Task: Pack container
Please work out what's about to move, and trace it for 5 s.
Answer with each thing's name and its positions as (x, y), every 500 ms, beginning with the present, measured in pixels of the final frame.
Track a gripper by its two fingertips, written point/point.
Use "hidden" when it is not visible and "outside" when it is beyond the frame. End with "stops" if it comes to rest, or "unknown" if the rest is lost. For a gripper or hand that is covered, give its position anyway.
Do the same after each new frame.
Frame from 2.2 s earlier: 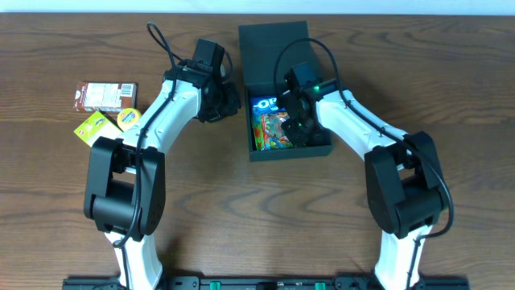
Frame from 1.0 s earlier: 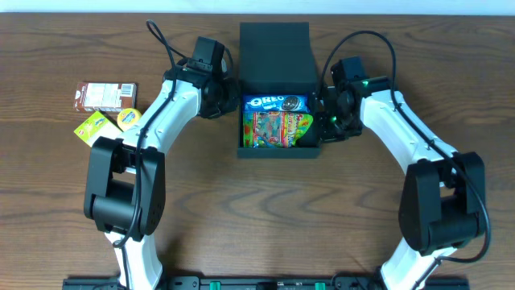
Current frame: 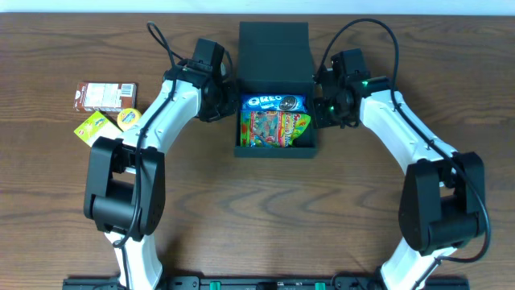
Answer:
small yellow jar: (133, 124) (133, 124) (133, 124) (133, 124) (133, 124) (136, 124) (140, 125) (140, 125) (143, 128) stops
robot's left gripper: (234, 109)/(235, 109) (158, 85)/(178, 76) (90, 93)/(126, 74) (95, 105)/(111, 72) (109, 106)/(116, 71) (111, 106)/(117, 71) (118, 112)/(124, 79) (126, 105)/(132, 72) (91, 23)/(91, 22) (106, 51)/(106, 51) (110, 72)/(110, 72)
robot's right gripper: (317, 117)/(317, 117) (334, 84)/(372, 83) (334, 84)/(373, 83) (334, 90)/(373, 89) (335, 92)/(373, 92) (335, 92)/(373, 92) (335, 93)/(373, 93) (335, 93)/(373, 93) (335, 92)/(373, 93) (335, 95)/(373, 98) (335, 98)/(374, 101)

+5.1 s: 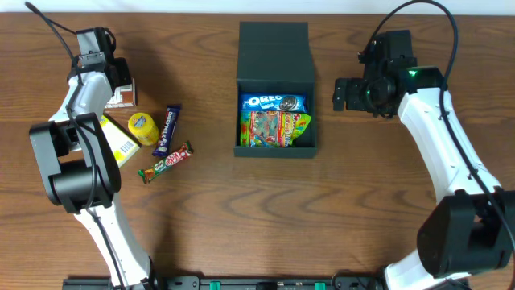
brown snack carton: (106, 93) (106, 99) (117, 108) stops
small yellow jar: (143, 129) (143, 129) (143, 129) (143, 129) (155, 139) stops
robot's left gripper: (110, 74)/(111, 74) (115, 85)/(116, 85) (128, 98)/(128, 98) (121, 107)/(143, 80) (135, 125)/(137, 92) (120, 125)/(125, 91) (123, 121)/(129, 88) (121, 121)/(129, 88) (119, 121)/(129, 89) (123, 117)/(131, 83) (116, 121)/(127, 90)

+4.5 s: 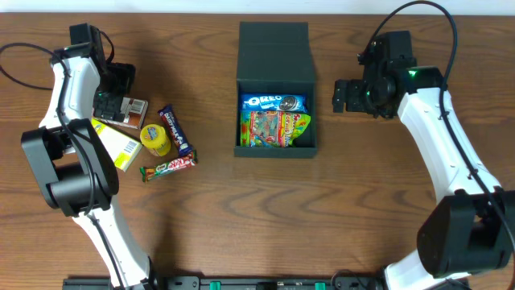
brown snack carton: (118, 108) (118, 107) (118, 107) (118, 106) (118, 106) (118, 105) (116, 99) (121, 68) (222, 68) (260, 95) (260, 95)
robot's left gripper: (123, 117)/(131, 83) (116, 121)/(127, 90) (117, 117)/(130, 88) (115, 120)/(128, 92) (118, 122)/(132, 95) (121, 121)/(132, 99) (122, 120)/(130, 104) (118, 79)/(131, 62) (213, 73)/(237, 61) (245, 91)/(272, 83) (231, 96)/(267, 90)
robot's right gripper: (335, 100)/(373, 103) (334, 97)/(373, 100) (335, 99)/(373, 102) (334, 98)/(373, 102) (334, 98)/(373, 102) (335, 98)/(373, 102) (336, 98)/(374, 102) (359, 95)/(397, 103) (382, 94)/(419, 107) stops

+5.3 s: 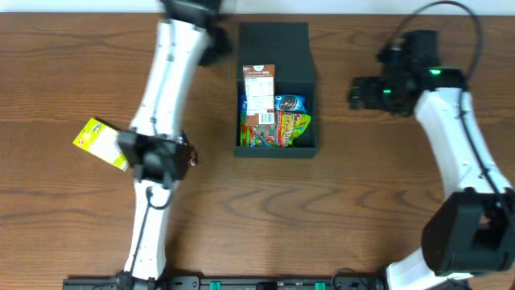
brown snack carton: (260, 95) (260, 95) (260, 95) (260, 96) (263, 105) (268, 117) stops
robot's left gripper: (184, 72)/(220, 57) (83, 65)/(112, 34) stops
robot's right gripper: (350, 97)/(387, 99) (254, 94)/(290, 82) (240, 110)/(275, 102) (247, 110)/(274, 105) (251, 108)/(277, 99) (269, 134)/(292, 108) (262, 128)/(286, 101) (259, 133)/(283, 114) (258, 129)/(284, 116) (257, 130)/(285, 117) (259, 127)/(280, 117)

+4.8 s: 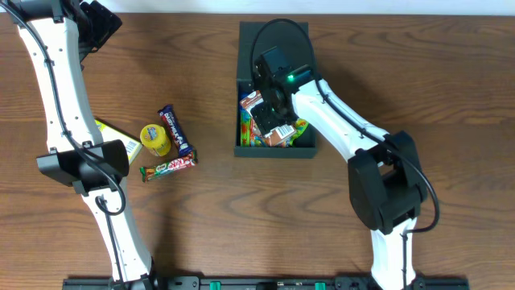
dark box with open lid: (275, 91) (275, 91) (268, 94) (264, 96) stops
blue Oreo pack: (273, 102) (273, 102) hidden hidden hidden hidden hidden hidden hidden hidden (262, 109)
colourful gummy candy bag: (274, 129) (274, 129) (265, 132) stops
brown snack carton: (268, 118) (266, 118) (251, 122) (242, 125) stops
robot's left gripper: (82, 64)/(110, 33) (82, 64)/(110, 33) (82, 64)/(110, 33) (82, 64)/(110, 33) (93, 63)/(122, 33) (165, 72)/(166, 72) (175, 74)/(176, 74) (175, 74)/(177, 73) (175, 73)/(177, 72) (175, 72)/(176, 72) (134, 83)/(134, 83)
robot's right gripper: (260, 126)/(282, 116) (256, 127)/(279, 121) (243, 128)/(265, 128) (227, 133)/(254, 134) (230, 126)/(266, 130) (258, 120)/(258, 120) (242, 126)/(242, 126) (233, 129)/(233, 129) (232, 129)/(232, 129) (244, 106)/(244, 106) (289, 82)/(289, 82)

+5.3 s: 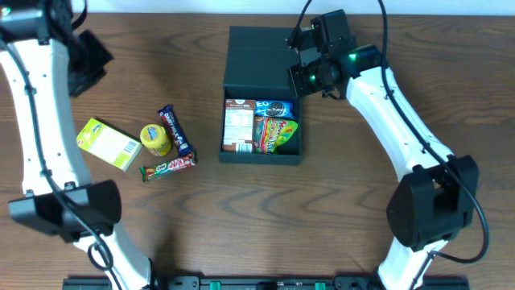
yellow-green snack carton: (107, 144) (107, 144) (107, 144) (107, 144) (107, 145) (108, 146) (106, 141) (152, 111) (211, 90) (229, 109) (239, 122)
robot's left gripper: (97, 80)/(97, 80) (99, 153)/(115, 134) (107, 165)/(122, 132) (106, 164)/(123, 133) (109, 166)/(126, 136) (111, 165)/(126, 140) (109, 161)/(124, 137) (111, 117)/(131, 95) (197, 93)/(223, 82) (230, 120)/(256, 118) (225, 130)/(257, 129)
robot's right gripper: (292, 81)/(292, 81) (295, 78)/(295, 78) (296, 81)/(296, 81) (296, 82)/(296, 82) (296, 82)/(296, 82) (296, 82)/(296, 82) (296, 82)/(296, 82) (311, 78)/(312, 78) (369, 73)/(369, 73) (380, 73)/(380, 73) (380, 74)/(380, 74)

